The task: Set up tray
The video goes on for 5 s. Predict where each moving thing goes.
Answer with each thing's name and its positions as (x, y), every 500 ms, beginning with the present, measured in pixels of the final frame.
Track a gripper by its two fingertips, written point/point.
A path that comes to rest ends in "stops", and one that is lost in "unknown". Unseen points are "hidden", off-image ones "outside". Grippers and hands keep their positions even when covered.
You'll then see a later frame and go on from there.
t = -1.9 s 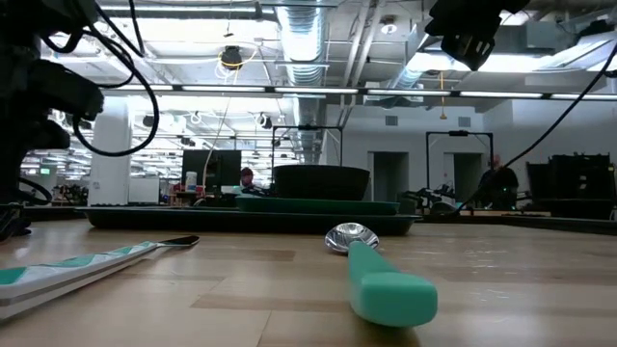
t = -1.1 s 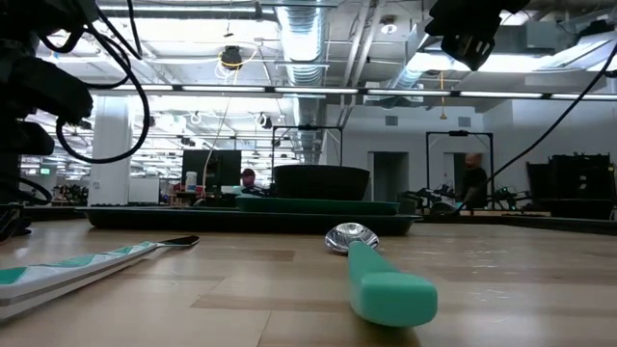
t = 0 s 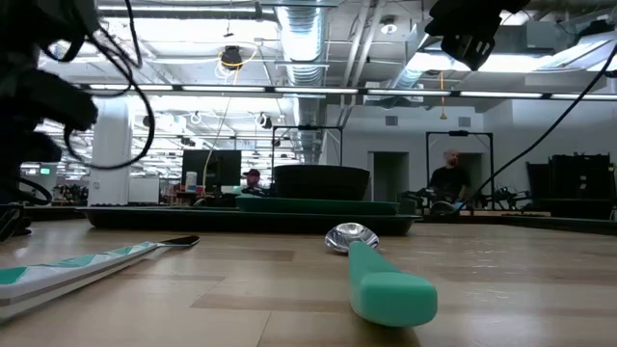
black cloth napkin with white tag: (8, 224) (8, 224) (8, 224) (11, 220) (16, 214) (35, 203) (69, 194) (105, 194) (155, 191) (175, 193) (188, 195)
robot's left gripper: outside outside outside outside outside (45, 180)/(45, 180) (102, 159)/(102, 159) (128, 160)/(128, 160) (175, 170)/(175, 170) (199, 180)/(199, 180) (204, 183)/(205, 184)
robot's right gripper: (433, 19)/(430, 31) (432, 22)/(429, 34) (433, 22)/(429, 35) (433, 23)/(429, 35) (429, 26)/(426, 38) (421, 33)/(419, 44) (398, 50)/(398, 59) (375, 45)/(376, 53) (375, 46)/(375, 54) stops

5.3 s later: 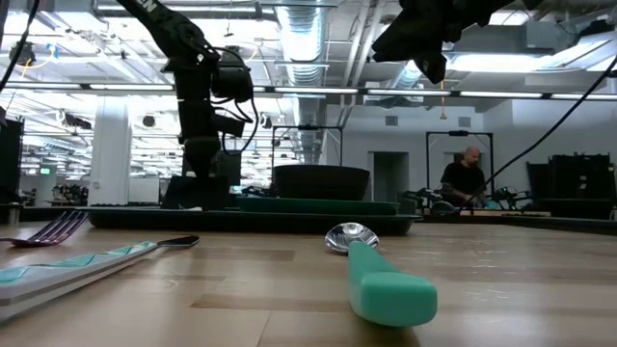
black cloth napkin with white tag: (196, 197) (196, 201) (196, 205) stops
purple metal fork: (31, 235) (31, 235) (31, 235) (31, 235) (31, 235) (31, 235) (30, 235) (29, 235) (27, 235) (33, 227) (53, 173)
robot's left gripper: (204, 182)/(204, 183) (203, 180)/(204, 184) (196, 164)/(200, 162) (162, 121)/(170, 112) (122, 86)/(137, 78) (7, 132)/(46, 119) outside/(9, 189) outside outside outside (45, 167)/(45, 167)
robot's right gripper: (373, 51)/(374, 58) (373, 51)/(374, 59) (380, 58)/(381, 66) (420, 72)/(420, 81) (464, 61)/(459, 72) stops

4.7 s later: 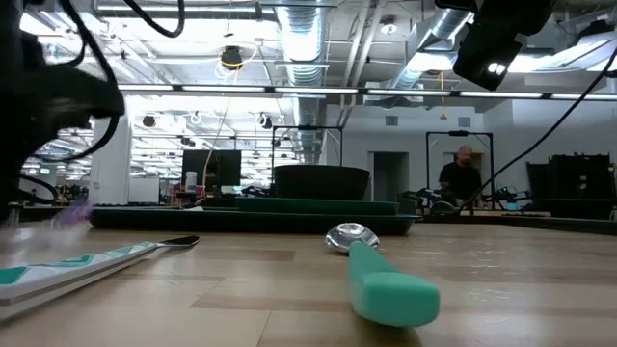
purple metal fork: (37, 223) (64, 140) (133, 132) (165, 161) (174, 202) hidden hidden hidden hidden hidden hidden
robot's left gripper: outside (81, 142)/(81, 142) (136, 129)/(136, 129) (164, 175)/(164, 175) (169, 203)/(169, 203) (165, 206)/(168, 206) (186, 184)/(191, 183) (210, 89)/(215, 85) (174, 64)/(179, 57) (135, 47)/(137, 39) (135, 50)/(135, 42)
robot's right gripper: (463, 59)/(459, 70) (454, 64)/(451, 74) (444, 71)/(441, 80) (444, 71)/(441, 80) (443, 72)/(440, 81) (443, 72)/(440, 81) (443, 72)/(441, 81) (460, 80)/(462, 90) (474, 69)/(483, 83) (390, 139)/(393, 142) (337, 121)/(380, 162)

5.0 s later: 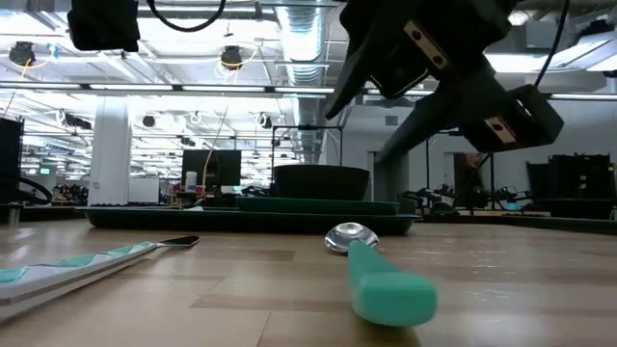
robot's left gripper: (135, 50)/(135, 42) (120, 65)/(120, 59) (119, 66)/(119, 60) (119, 66)/(118, 60) (119, 66)/(118, 60) (123, 67)/(122, 61) (117, 66)/(116, 61) stops
robot's right gripper: (337, 121)/(380, 162) (352, 202)/(403, 239) (345, 212)/(385, 239) (305, 161)/(341, 194) outside outside (204, 31)/(243, 69) (320, 116)/(361, 132) (322, 166)/(371, 181) (330, 212)/(379, 224) (340, 216)/(386, 225)

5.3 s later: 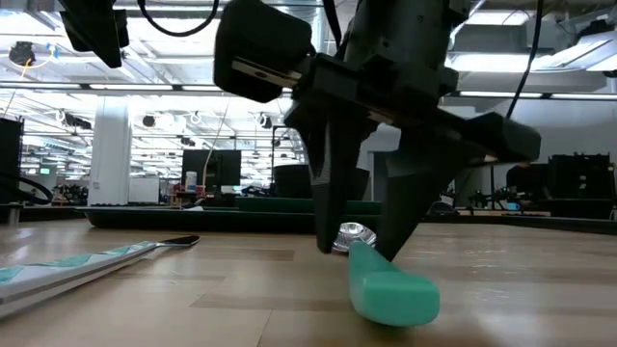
spoon with green handle: (378, 274) (392, 274) (396, 255) (267, 152) (181, 97) (159, 68) (159, 68) (180, 82) (177, 77) (181, 80) (184, 84)
robot's left gripper: (117, 65)/(116, 60) (117, 65)/(116, 60) (118, 66)/(117, 61) (114, 47)/(114, 42) (106, 41)/(106, 36) (134, 66)/(137, 64) (170, 67)/(174, 63) (170, 56)/(174, 51) (179, 64)/(189, 53) (189, 79)/(198, 71) (193, 78)/(194, 78)
robot's right gripper: (334, 249)/(382, 259) (360, 272)/(385, 277) (360, 270)/(369, 272) (240, 155)/(248, 159) (175, 94)/(178, 98) (170, 73)/(173, 77) (166, 67)/(169, 71) (182, 80)/(185, 84) (178, 71)/(181, 75) stops

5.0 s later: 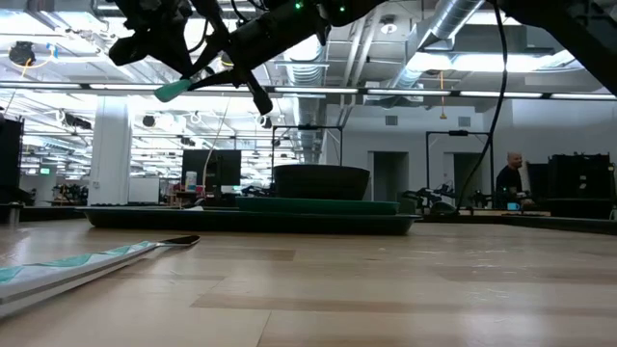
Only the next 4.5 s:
spoon with green handle: (184, 84) (185, 84) (186, 81) (186, 78) (184, 79) (182, 79) (170, 89) (164, 106) (162, 129) (195, 167)
robot's left gripper: (193, 78)/(194, 78) (190, 81)/(199, 74) (192, 80)/(201, 72) (195, 78)/(204, 70) (198, 75)/(199, 74) (195, 76)/(195, 76) (192, 79)/(192, 79) (188, 86)/(188, 86) (189, 117)/(189, 117) (207, 161)/(207, 161)
robot's right gripper: (180, 74)/(182, 78) (180, 74)/(182, 78) (177, 68)/(179, 72) (173, 65)/(176, 69) (173, 64)/(175, 68) (172, 63)/(174, 68) (174, 65)/(178, 73) (182, 75)/(195, 96) (258, 17)/(271, 38) outside

